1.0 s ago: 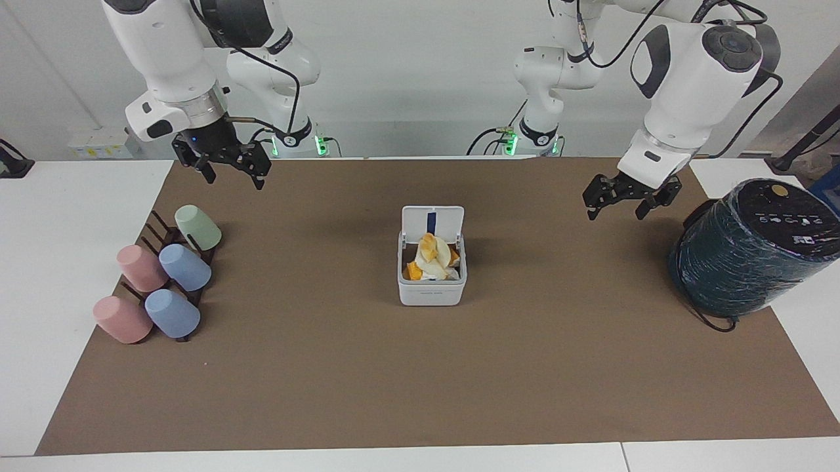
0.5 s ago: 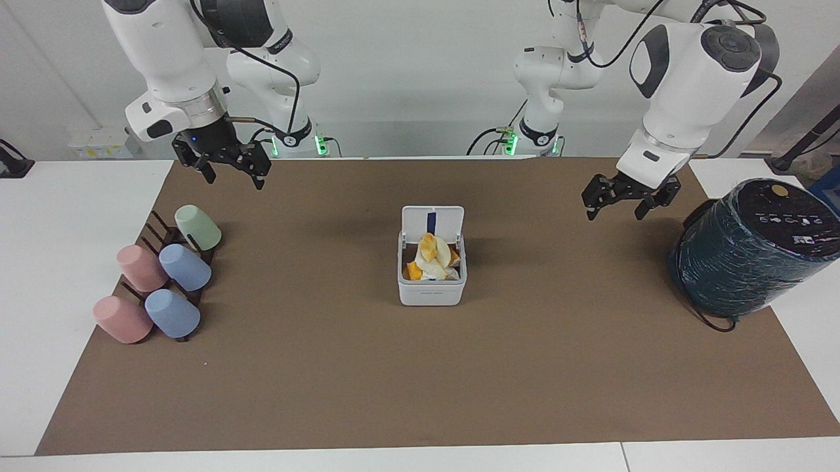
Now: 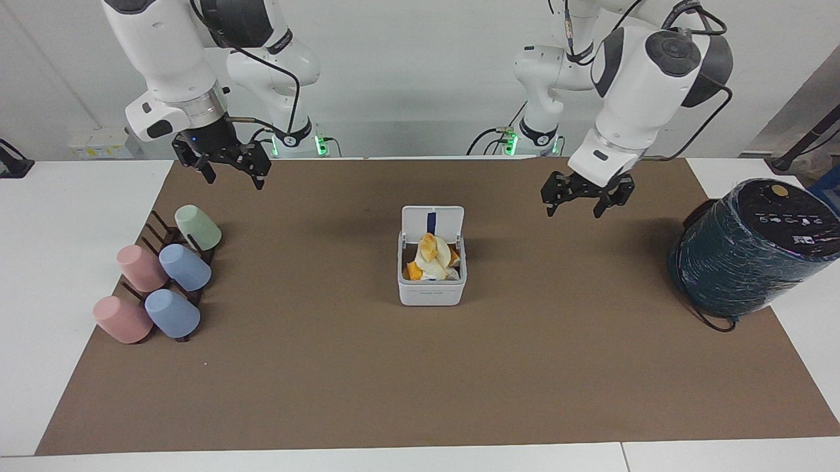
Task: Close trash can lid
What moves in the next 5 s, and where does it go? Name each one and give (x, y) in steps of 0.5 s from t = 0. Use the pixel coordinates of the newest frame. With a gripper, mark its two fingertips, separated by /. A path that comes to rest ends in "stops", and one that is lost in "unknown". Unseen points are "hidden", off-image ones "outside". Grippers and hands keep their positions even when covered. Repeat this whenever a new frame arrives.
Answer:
white trash can lid: (432, 224) (432, 224) (432, 224) (432, 224) (432, 230) (432, 238) (432, 251) stops
right gripper: (550, 215)/(597, 218) (479, 197)/(522, 198) (445, 189)/(467, 189) (429, 200)/(443, 200) (428, 220)/(432, 220) (430, 241)/(434, 241) (428, 264)/(432, 264) (427, 273)/(431, 273) (427, 277)/(430, 277) (463, 277)/(467, 277) (537, 264)/(542, 264)

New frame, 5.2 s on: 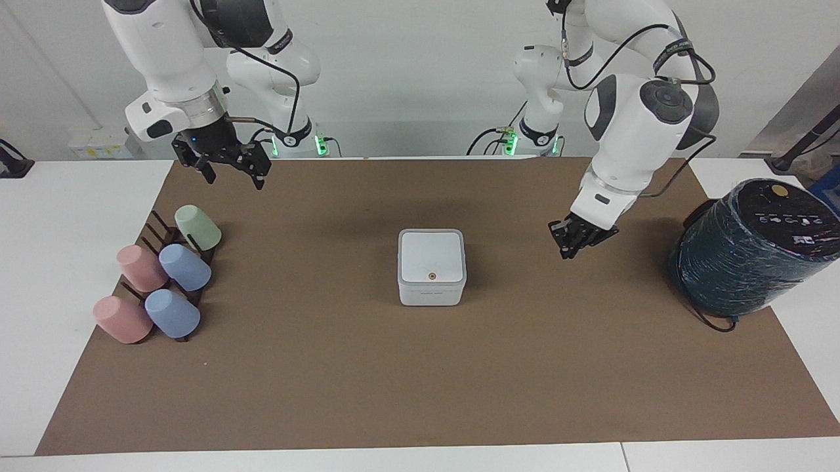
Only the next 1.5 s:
right gripper: (564, 258)/(570, 258) (607, 227)/(636, 228) (614, 212)/(663, 212) (614, 212)/(664, 212)

